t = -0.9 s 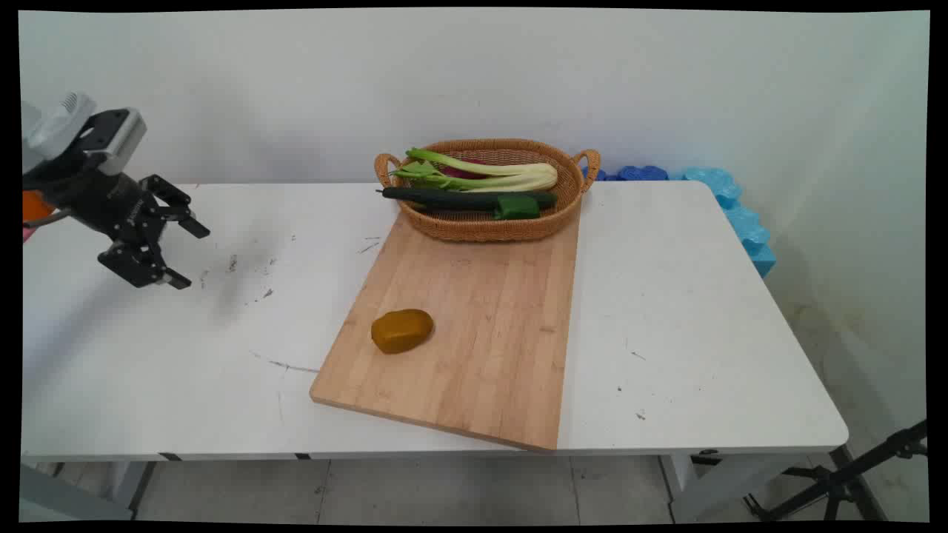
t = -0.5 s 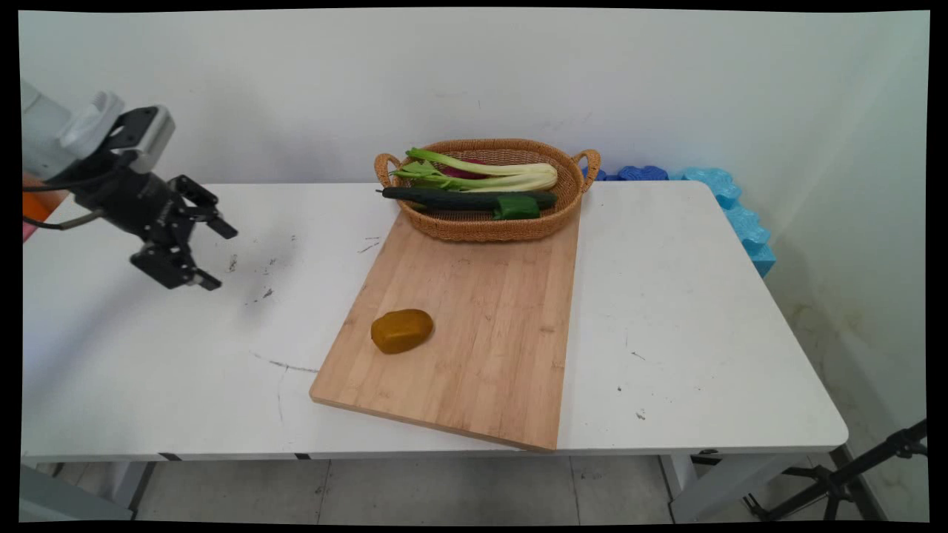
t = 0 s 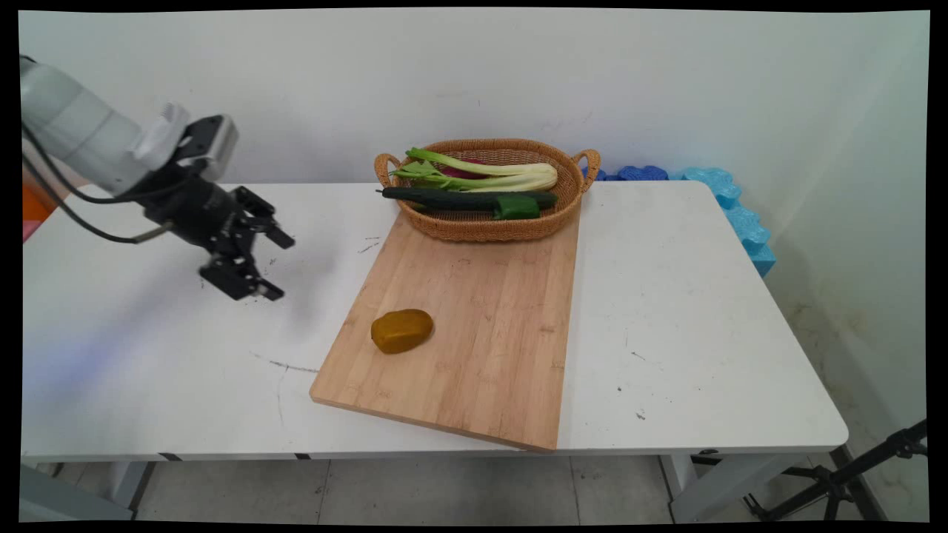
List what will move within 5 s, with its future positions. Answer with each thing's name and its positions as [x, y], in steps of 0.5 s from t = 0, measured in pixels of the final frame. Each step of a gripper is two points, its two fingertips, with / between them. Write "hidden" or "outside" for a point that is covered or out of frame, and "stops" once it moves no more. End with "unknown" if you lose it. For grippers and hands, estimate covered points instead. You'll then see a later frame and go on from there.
brown potato: [401, 330] [401, 330] [401, 330] [401, 330] [401, 330] [403, 328] [405, 326] [412, 319] [434, 291] [460, 249] [474, 209]
black robot gripper: [281, 295]/[292, 244] [345, 309]/[349, 258] [384, 320]/[381, 271] [400, 331]/[393, 285] [404, 338]/[396, 292] [405, 338]/[397, 302] [406, 339]/[399, 311] [413, 333]/[406, 304] [436, 306]/[428, 276] [460, 265]/[453, 234] [474, 226]/[466, 196]

